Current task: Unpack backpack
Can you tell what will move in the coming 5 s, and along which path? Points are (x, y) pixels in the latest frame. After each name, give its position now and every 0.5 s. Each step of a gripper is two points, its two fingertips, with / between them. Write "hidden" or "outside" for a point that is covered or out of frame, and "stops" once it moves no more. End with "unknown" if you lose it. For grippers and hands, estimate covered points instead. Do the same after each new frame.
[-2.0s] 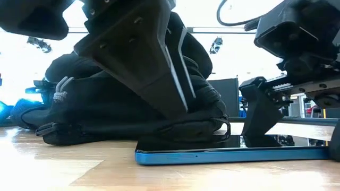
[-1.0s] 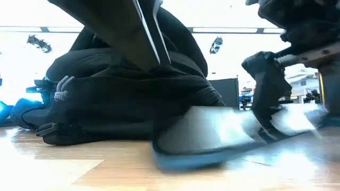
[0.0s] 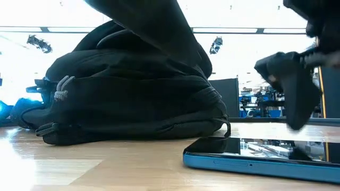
blue smartphone: (279, 158) (271, 143) (271, 143) (273, 141) (273, 139) (275, 136) (277, 134) (281, 128) (284, 122) (284, 116) (289, 110)
robot's left gripper: (199, 62)/(200, 58) (210, 57)/(213, 52) (212, 57)/(216, 52) (212, 58)/(216, 53) (212, 58)/(216, 53) (212, 58)/(216, 53) (212, 58)/(216, 53) (217, 52)/(212, 57) (224, 96)/(217, 121) (241, 112)/(245, 139) (247, 104)/(248, 105)
robot's right gripper: outside/(298, 131) (290, 119)/(259, 111) (332, 134)/(260, 130) (327, 164)/(261, 147) (325, 168)/(278, 156) outside/(285, 146) outside/(293, 145) outside/(302, 145) outside/(309, 140) outside/(306, 137) outside/(311, 129)

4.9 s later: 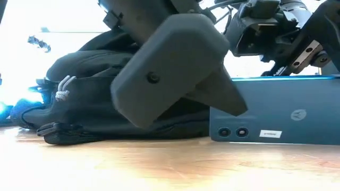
blue smartphone: (288, 110) (292, 109) (294, 108) (292, 99) (278, 74) (265, 49) (236, 25) (200, 8) (166, 16) (173, 31) hidden
black backpack: (130, 91) (130, 91) (130, 90) (131, 87) (130, 91) (129, 94) (133, 90) (140, 85) (146, 82) (137, 82) (128, 83)
robot's left gripper: (245, 107)/(245, 108) (257, 93)/(257, 93) (256, 95)/(256, 95) (222, 13)/(229, 8) outside (143, 43)/(146, 48) (141, 61)/(142, 62) outside outside outside outside
robot's right gripper: outside/(310, 130) (339, 123)/(308, 134) (309, 130)/(304, 130) (301, 123)/(301, 123) (281, 83)/(281, 83) (269, 71)/(269, 71) (261, 69)/(261, 69) (203, 11)/(203, 11) (168, 64)/(168, 64) (184, 46)/(172, 30) (252, 23)/(236, 20)

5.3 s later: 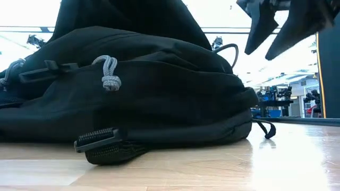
black backpack: (120, 83) (120, 83) (126, 81) (137, 68) (150, 53) (165, 62) (175, 84) (148, 81) (155, 88) (155, 88) (151, 95)
robot's left gripper: outside outside outside outside outside outside (146, 29)/(146, 29) (144, 42)/(144, 42) (134, 43)/(134, 43) (134, 35)/(132, 32) (163, 11)/(160, 1)
robot's right gripper: (266, 57)/(249, 53) (235, 71)/(220, 67) (234, 85)/(228, 84) (234, 24)/(234, 24) outside outside (243, 31)/(243, 31) (179, 39)/(179, 39) (230, 33)/(216, 39) (206, 53)/(198, 56) (205, 90)/(200, 91)

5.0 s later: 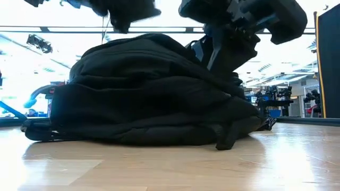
black backpack: (151, 95) (148, 99) (129, 99) (117, 98) (114, 97) (114, 97) (114, 97) (108, 99) (101, 101) (94, 103) (93, 103)
robot's left gripper: (163, 11)/(160, 1) (160, 85)/(156, 80) (128, 109)/(123, 108) (109, 114)/(106, 114) (113, 112)/(110, 112) (117, 109)/(114, 109) (119, 109)/(116, 108) (141, 78)/(140, 77) (177, 61)/(178, 59) (176, 103)/(176, 102) (175, 105)/(175, 104)
robot's right gripper: (205, 90)/(200, 91) (229, 54)/(228, 54) (240, 105)/(239, 104) (214, 96)/(212, 94) (200, 94)/(199, 94) (197, 110)/(197, 109) (204, 76)/(204, 76) (203, 98)/(201, 98) (187, 99)/(186, 98) (207, 97)/(206, 96) (204, 95)/(199, 94)

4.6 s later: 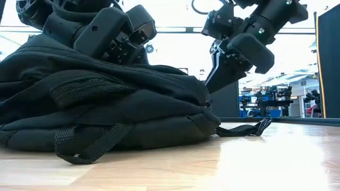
robot's right gripper: (203, 94)/(202, 93) (204, 103)/(199, 100) (197, 111)/(196, 104) (188, 111)/(188, 103) (194, 111)/(196, 106) (204, 97)/(204, 96) (204, 97)/(204, 95) (199, 94)/(199, 92) (200, 103)/(201, 97) (198, 98)/(199, 95) (191, 95)/(193, 93)

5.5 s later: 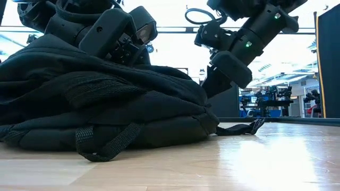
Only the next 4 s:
black backpack: (95, 102) (89, 99) (86, 98) (82, 96) (79, 96) (78, 97) (80, 95) (87, 91) (93, 87)
robot's left gripper: (178, 100)/(178, 99) (181, 87)/(181, 86) (184, 76)/(187, 75) (197, 75)/(201, 75) (202, 85)/(204, 86) (201, 89)/(201, 89) (202, 86)/(202, 86) (225, 45)/(225, 45) (224, 44)/(224, 44)
robot's right gripper: (195, 101)/(195, 101) (197, 103)/(197, 103) (193, 97)/(193, 97) (192, 64)/(192, 64) (199, 74)/(199, 74) (202, 74)/(200, 74) (218, 80)/(200, 66) (207, 90)/(188, 71) (202, 90)/(200, 89)

